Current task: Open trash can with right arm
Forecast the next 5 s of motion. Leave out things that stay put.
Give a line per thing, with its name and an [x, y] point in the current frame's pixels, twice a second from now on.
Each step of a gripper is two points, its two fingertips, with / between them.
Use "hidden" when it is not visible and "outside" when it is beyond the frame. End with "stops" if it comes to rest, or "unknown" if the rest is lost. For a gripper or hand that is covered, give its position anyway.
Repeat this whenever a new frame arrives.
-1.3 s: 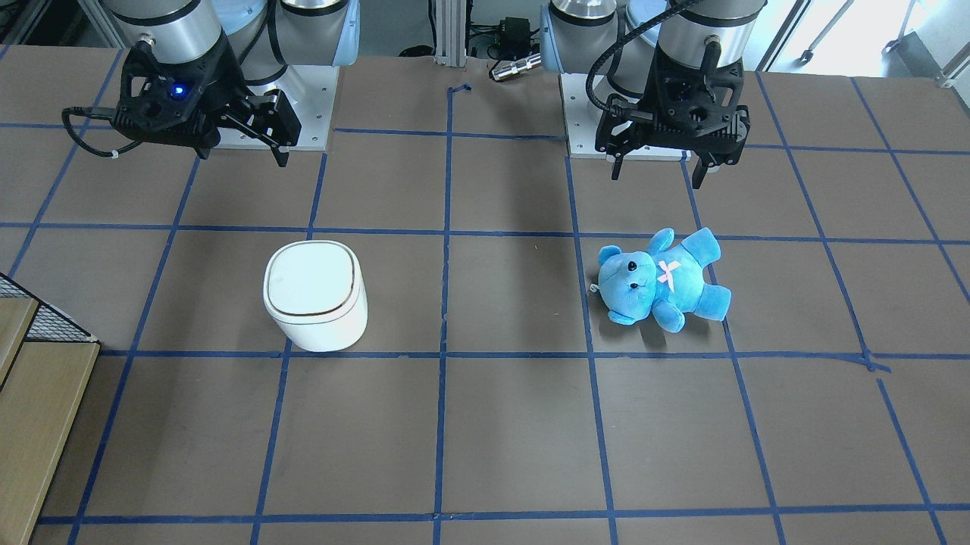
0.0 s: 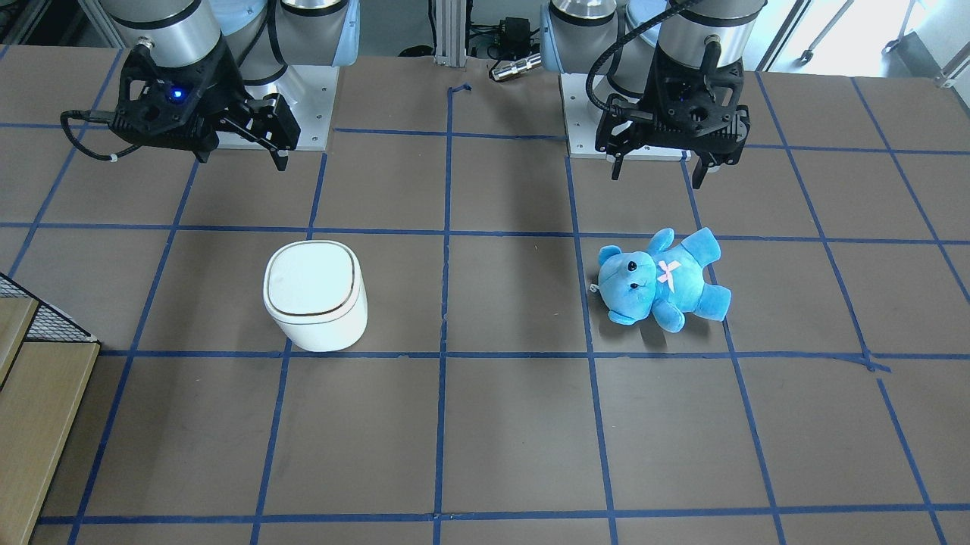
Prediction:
robot's right gripper: [282, 166]/[210, 157] [282, 167]/[211, 158] [283, 167]/[212, 158] [284, 167]/[212, 159] [283, 168]/[213, 160] [275, 177]/[221, 171] [259, 188]/[252, 187] [268, 219]/[267, 219] [278, 255]/[278, 255] [280, 268]/[280, 268] [281, 274]/[281, 274]

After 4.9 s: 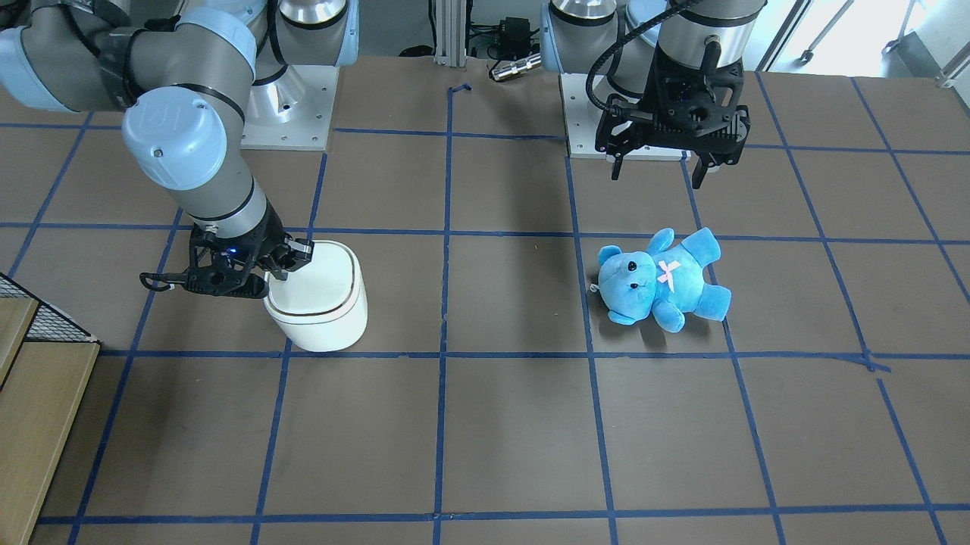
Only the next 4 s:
white trash can lid: [311, 277] [311, 277] [313, 274] [320, 263] stops
robot's right gripper: [281, 273]/[280, 273] [282, 275]/[282, 275] [275, 275]/[274, 274] [279, 259]/[229, 254] [283, 211]/[211, 204] [278, 173]/[204, 165] stops

